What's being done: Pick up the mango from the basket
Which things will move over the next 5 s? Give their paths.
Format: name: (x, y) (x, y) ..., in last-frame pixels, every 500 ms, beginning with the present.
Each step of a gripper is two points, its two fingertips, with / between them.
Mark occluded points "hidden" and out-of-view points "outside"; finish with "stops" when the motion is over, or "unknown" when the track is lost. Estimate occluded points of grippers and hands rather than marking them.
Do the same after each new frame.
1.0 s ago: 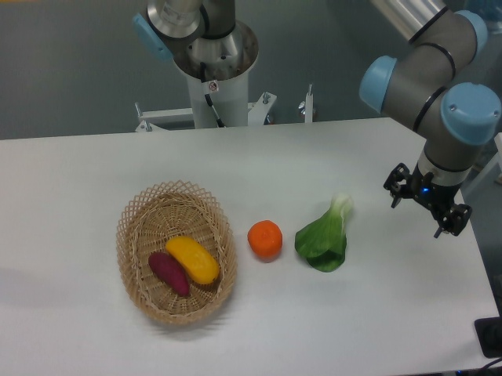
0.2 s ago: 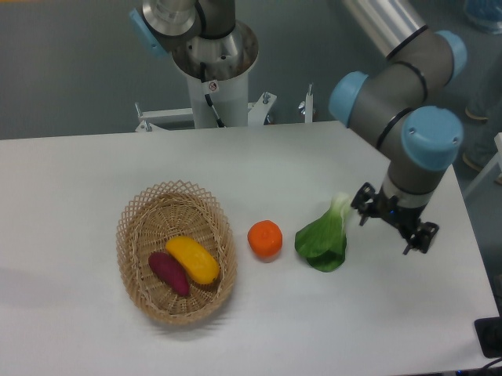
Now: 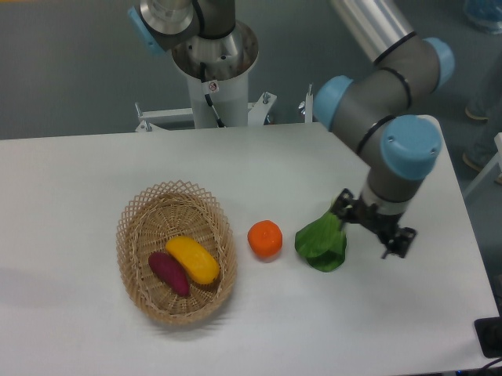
yellow mango: (193, 259) (193, 259) (193, 259) (193, 259) (193, 259) (193, 259) (197, 260) (201, 261) (209, 263) (231, 262) (275, 252)
robot gripper: (340, 229)/(384, 258) (275, 231)/(323, 255) (217, 235)/(267, 248) (179, 245)/(228, 247) (167, 253)/(215, 249) (169, 259)/(217, 250) (180, 264)/(217, 255) (187, 266)/(217, 258) (194, 265)/(224, 257) (216, 262)/(245, 254) (259, 248)/(290, 245)

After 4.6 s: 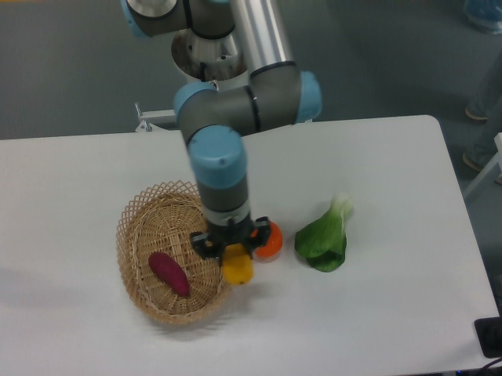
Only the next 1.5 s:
yellow mango: (236, 262) (286, 249) (334, 236) (380, 218)
robot gripper: (220, 261)/(250, 254) (270, 245)/(301, 243) (319, 228)/(351, 232) (366, 212)/(397, 221)

